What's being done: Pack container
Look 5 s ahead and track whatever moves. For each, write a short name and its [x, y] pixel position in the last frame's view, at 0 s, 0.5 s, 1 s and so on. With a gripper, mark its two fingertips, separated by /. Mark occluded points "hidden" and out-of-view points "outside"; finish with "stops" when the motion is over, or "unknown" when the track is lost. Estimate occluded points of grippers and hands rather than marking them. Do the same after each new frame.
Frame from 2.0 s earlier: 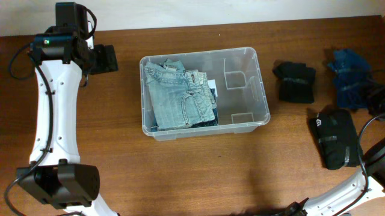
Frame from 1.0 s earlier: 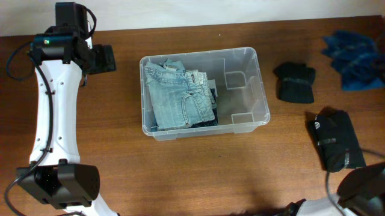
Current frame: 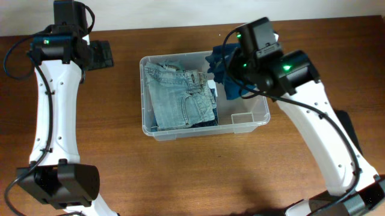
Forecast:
blue taped garment bundle: [233, 70] [233, 94] [232, 98] stops
robot's right gripper: [240, 66]/[240, 67] [232, 70]/[246, 76] [238, 81]/[252, 83] [335, 99]/[353, 110] [339, 126]/[354, 137] [335, 130]/[347, 138] [337, 136]/[337, 136] [346, 95]/[346, 95] [355, 101]/[374, 108] [342, 114]/[358, 122] [338, 123]/[339, 123]

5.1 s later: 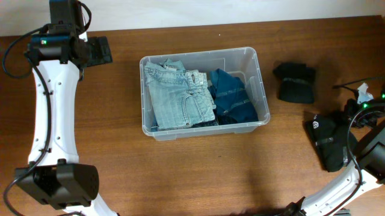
large black garment bundle with logo: [331, 140] [342, 101] [283, 61] [243, 69] [233, 89] stops
robot's right gripper: [338, 122]/[338, 123] [346, 79]/[347, 79] [293, 32]/[293, 32] [241, 47]/[241, 47] [232, 66]/[235, 68] [242, 66]/[243, 66] [226, 88]/[227, 88] [241, 52]/[258, 54] [319, 56]/[341, 69] [321, 85]/[336, 98] [298, 80]/[315, 85]

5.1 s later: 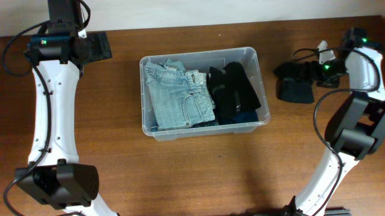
small black taped garment bundle: [295, 82] [295, 82] [293, 79] [275, 79] [254, 80] [232, 81] [232, 87] [233, 92] stops
robot's right gripper: [295, 80]/[314, 84] [296, 91]/[312, 97] [297, 93]/[297, 93] [287, 58]/[288, 58] [245, 72]/[246, 72] [244, 90]/[244, 90] [238, 95]/[254, 94] [246, 77]/[246, 77] [240, 90]/[240, 90] [236, 65]/[255, 63] [223, 58]/[253, 55]

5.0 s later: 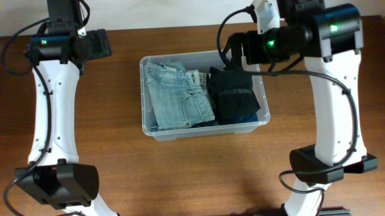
robot's left gripper: [68, 52]/[102, 45] [68, 52]/[102, 45] [67, 52]/[102, 45] [67, 51]/[102, 44] [67, 51]/[102, 45] [67, 51]/[102, 45] [67, 51]/[102, 44] [56, 38]/[93, 29] [61, 91]/[97, 79] [69, 139]/[102, 127] [71, 143]/[104, 131]
robot's right gripper: [223, 58]/[253, 55] [249, 56]/[286, 50] [263, 60]/[303, 45] [267, 119]/[302, 108] [262, 130]/[295, 121] [261, 132]/[292, 124] stops

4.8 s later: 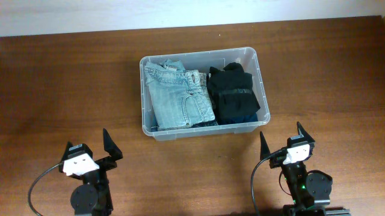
robot's left gripper: [71, 142]/[104, 130] [72, 145]/[105, 133] [80, 146]/[112, 136] stops

